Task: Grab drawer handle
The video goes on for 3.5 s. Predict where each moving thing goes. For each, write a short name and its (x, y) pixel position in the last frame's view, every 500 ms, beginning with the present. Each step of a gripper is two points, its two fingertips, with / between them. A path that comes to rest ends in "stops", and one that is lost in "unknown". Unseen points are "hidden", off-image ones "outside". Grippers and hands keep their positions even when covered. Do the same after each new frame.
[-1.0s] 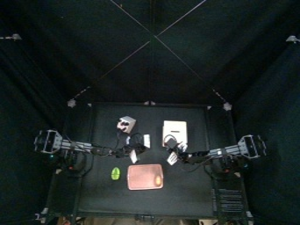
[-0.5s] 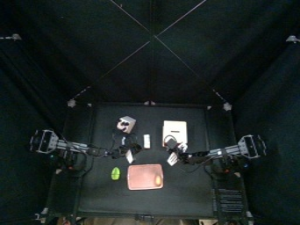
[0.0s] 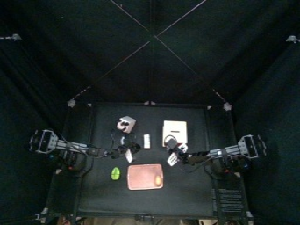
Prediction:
robot's left gripper: (142, 148)/(143, 150) (143, 145)/(143, 147) (145, 132)/(146, 133) (156, 125)/(157, 126) (163, 123)/(164, 124) (165, 126)/(166, 127) (168, 129)/(169, 130) (168, 129)/(169, 130)
robot's right gripper: (167, 153)/(167, 153) (170, 154)/(170, 154) (173, 149)/(174, 148) (171, 149)/(179, 147) (170, 150)/(179, 148) (168, 149)/(177, 148) stops

